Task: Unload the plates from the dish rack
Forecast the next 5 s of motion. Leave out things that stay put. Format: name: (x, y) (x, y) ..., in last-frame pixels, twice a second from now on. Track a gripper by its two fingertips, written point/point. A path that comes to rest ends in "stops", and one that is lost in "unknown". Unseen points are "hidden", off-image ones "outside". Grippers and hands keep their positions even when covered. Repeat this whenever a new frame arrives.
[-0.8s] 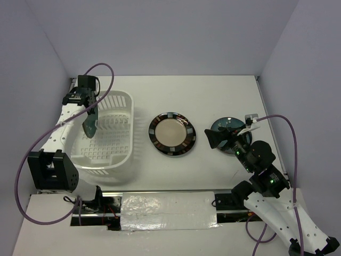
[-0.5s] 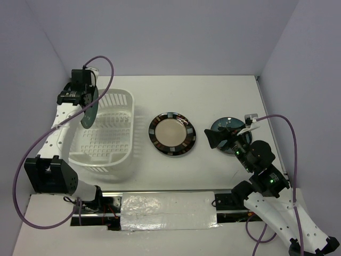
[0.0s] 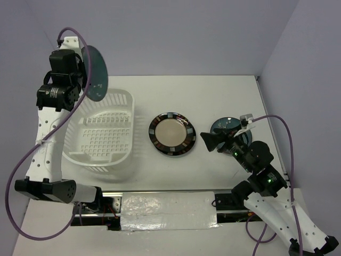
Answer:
teal plate with white blossom pattern: (94, 73) (179, 111) (194, 129) (195, 129) (218, 111) (233, 122) (233, 127) (232, 130) (232, 133) stops
robot's left gripper: (81, 75)/(82, 75) (163, 113)/(164, 114) (177, 127)/(177, 127) (176, 122)/(186, 130) (157, 123)/(172, 130) (163, 135)/(178, 148) (158, 137)/(174, 150) stops
robot's right gripper: (201, 133)/(213, 129) (200, 139)/(210, 131) (205, 137)/(211, 131) (203, 131)/(204, 131) (229, 114)/(231, 115) (240, 127)/(241, 129) (241, 131)/(242, 132) (239, 135)/(239, 136) (238, 133)/(241, 139) (242, 132)/(247, 142) (238, 134)/(246, 144)

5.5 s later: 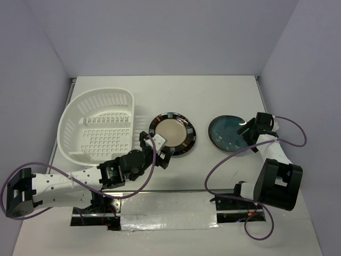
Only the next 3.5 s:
teal plate with white blossom pattern: (230, 134) (229, 133) (222, 127) (227, 132) stops
robot's left gripper: (158, 138)/(174, 150) (158, 138)/(174, 150) (155, 137)/(171, 148) (154, 137)/(170, 148) (152, 136)/(169, 147) stops
robot's right gripper: (240, 134)/(250, 146) (238, 133)/(249, 144) (229, 120)/(242, 129) (224, 120)/(236, 127) (206, 119)/(219, 123) (206, 120)/(218, 125) (202, 114)/(218, 119) (193, 126)/(210, 126)

